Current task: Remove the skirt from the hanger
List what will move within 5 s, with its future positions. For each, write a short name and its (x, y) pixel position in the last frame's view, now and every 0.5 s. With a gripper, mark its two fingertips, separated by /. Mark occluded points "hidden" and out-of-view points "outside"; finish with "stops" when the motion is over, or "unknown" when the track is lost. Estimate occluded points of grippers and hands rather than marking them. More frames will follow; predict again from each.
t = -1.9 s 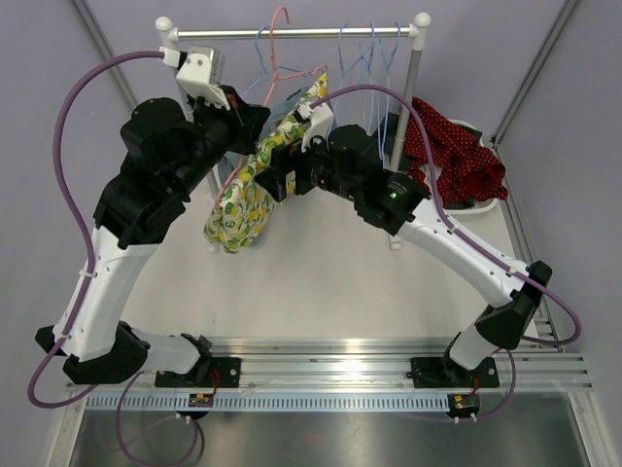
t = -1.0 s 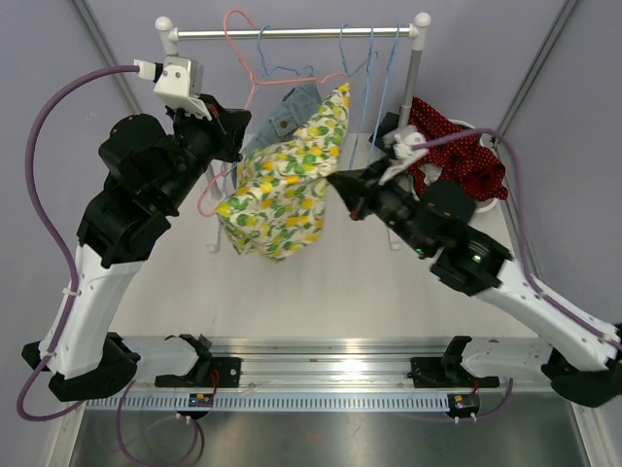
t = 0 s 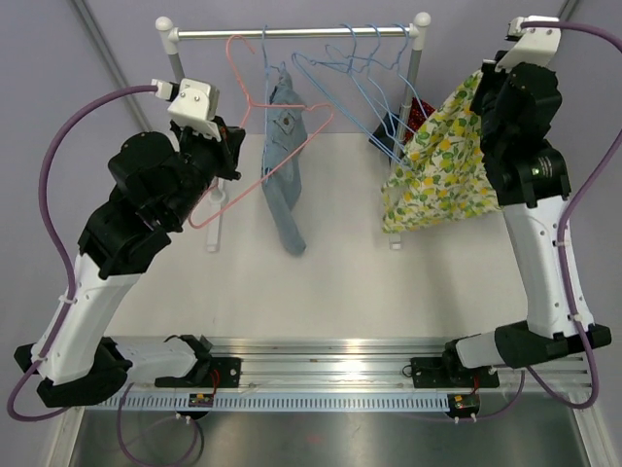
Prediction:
lemon print skirt: (449, 165) (448, 144) (433, 175) (433, 173) stops
pink wire hanger: (257, 138) (272, 131) (298, 105) (320, 105) (328, 102) (324, 101) (328, 99) (332, 105) (332, 105) (335, 100) (335, 95)
blue denim skirt: (285, 158) (289, 160) (295, 169) (294, 165) (291, 160) (294, 163) (288, 160) (288, 137) (264, 173) (247, 181) (241, 188)
blue wire hanger: (270, 107) (276, 109) (278, 107) (276, 107) (278, 106) (282, 107) (278, 107) (272, 107) (250, 111) (232, 114) (221, 115)
robot's left gripper: (243, 130)/(243, 130) (266, 117)/(266, 117) (296, 90)/(296, 90) (316, 97)/(316, 97) (292, 103)/(330, 115) (203, 87)/(248, 84) (266, 99)/(299, 99) (272, 104)/(272, 104) (248, 106)/(248, 106) (234, 108)/(234, 108) (217, 112)/(217, 112)
robot's right gripper: (493, 75)/(493, 75) (484, 53)/(484, 53) (431, 150)/(457, 161) (440, 133)/(468, 148) (442, 144)/(471, 159) (452, 150)/(483, 165) (451, 156)/(483, 170) (452, 156)/(484, 170) (430, 152)/(459, 155) (294, 124)/(322, 107) (230, 185)/(261, 174)

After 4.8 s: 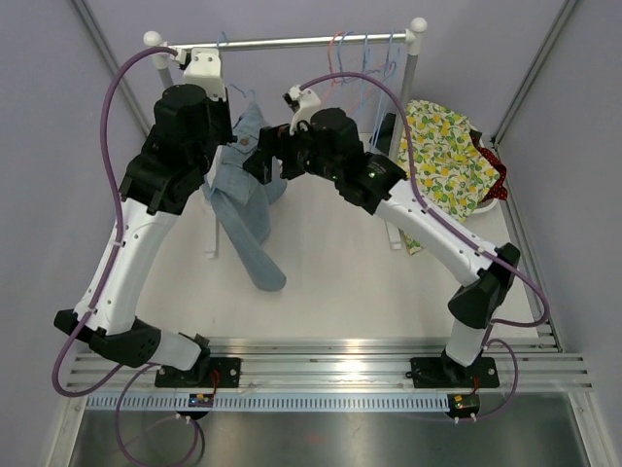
blue denim skirt: (245, 189) (232, 186) (238, 189) (235, 186) (234, 187) (236, 189) (253, 186) (293, 159) (439, 226) (539, 197) (433, 144)
blue wire hanger: (224, 115) (216, 115) (215, 115) (214, 115) (213, 112) (214, 112) (226, 119) (235, 127) (214, 145) (219, 144) (232, 144)
robot's left gripper: (224, 111)/(224, 111) (214, 111)/(214, 111) (214, 114)/(214, 114) (214, 114)/(214, 114) (210, 108)/(210, 108) (207, 109)/(207, 109) (208, 114)/(208, 114) (210, 129)/(210, 129) (190, 147)/(190, 147) (193, 145)/(193, 145) (212, 140)/(212, 140)
robot's right gripper: (245, 165)/(276, 154) (222, 187)/(254, 176) (213, 175)/(244, 167) (211, 192)/(245, 184) (206, 204)/(240, 195) (213, 189)/(215, 188) (256, 186)/(259, 185) (324, 164)/(327, 163) (539, 109)/(540, 107) (546, 75)/(551, 75) (518, 49)/(524, 48)

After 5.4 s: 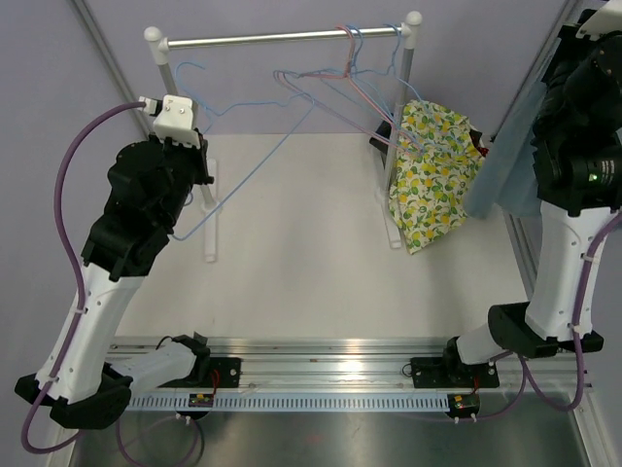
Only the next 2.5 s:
lemon print skirt: (437, 171) (435, 181) stops
pink wire hanger: (347, 97) (347, 103) (335, 98) stops
blue denim skirt: (520, 161) (472, 142) (445, 124) (439, 124) stops
blue wire hanger: (231, 144) (241, 125) (266, 94) (266, 98) (262, 101) (272, 97)
robot's left gripper: (206, 141)/(206, 141) (214, 134)/(214, 134) (246, 93)/(246, 93) (257, 99)/(257, 99) (216, 104)/(253, 108) (183, 199)/(224, 200)
robot's right gripper: (586, 35)/(591, 36) (494, 45)/(498, 46) (411, 159)/(434, 173) (415, 151)/(438, 161) (423, 155)/(448, 165) (436, 196)/(465, 194)

